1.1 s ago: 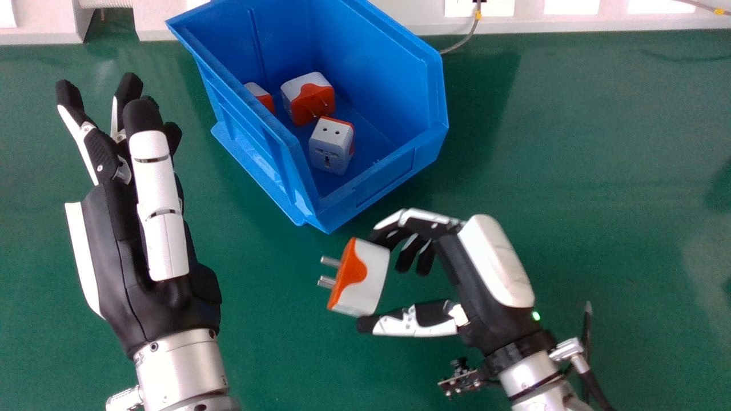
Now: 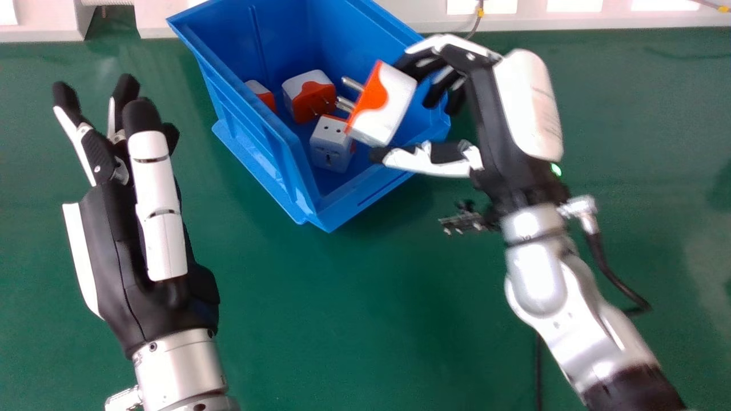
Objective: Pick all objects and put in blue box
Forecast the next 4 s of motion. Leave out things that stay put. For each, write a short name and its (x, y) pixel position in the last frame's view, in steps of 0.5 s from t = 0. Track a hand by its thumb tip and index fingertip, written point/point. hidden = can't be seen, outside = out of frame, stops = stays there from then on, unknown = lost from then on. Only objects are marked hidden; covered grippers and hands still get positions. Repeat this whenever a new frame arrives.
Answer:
white and orange plug adapter: (379, 104) (340, 123) (328, 141) (311, 152) (281, 147) stops
white and orange plug adapter: (331, 144) (331, 144) (333, 137) (337, 122) (337, 113) stops
right robot hand: (375, 155)/(396, 65) (342, 167)/(357, 89) (334, 172)/(344, 80) (381, 161)/(406, 52) (507, 144)/(563, 52) (532, 159)/(592, 73) (529, 173)/(591, 86) (525, 171)/(593, 81) (528, 169)/(595, 80)

